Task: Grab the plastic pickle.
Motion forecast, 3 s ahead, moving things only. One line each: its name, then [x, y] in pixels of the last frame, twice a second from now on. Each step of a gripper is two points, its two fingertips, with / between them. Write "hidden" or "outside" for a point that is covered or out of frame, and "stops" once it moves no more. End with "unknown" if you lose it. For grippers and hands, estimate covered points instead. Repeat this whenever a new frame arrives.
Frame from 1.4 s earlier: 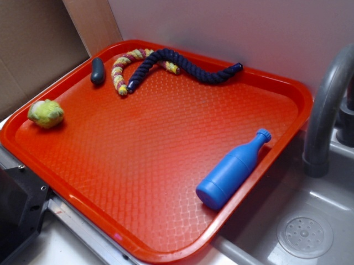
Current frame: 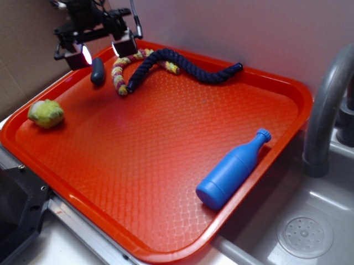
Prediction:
dark green plastic pickle: [98, 71] [98, 71] [98, 71] [89, 74] [90, 75] [95, 75] [93, 76]
blue plastic bottle: [230, 173] [230, 173] [230, 173] [230, 173] [222, 168] [226, 170] [228, 172]
robot's right gripper: [89, 60]/[125, 49] [84, 64]/[118, 56] [70, 64]/[104, 57] [71, 70]/[105, 64] [83, 73]/[115, 70] [91, 74]/[110, 73] [92, 77]/[111, 78]

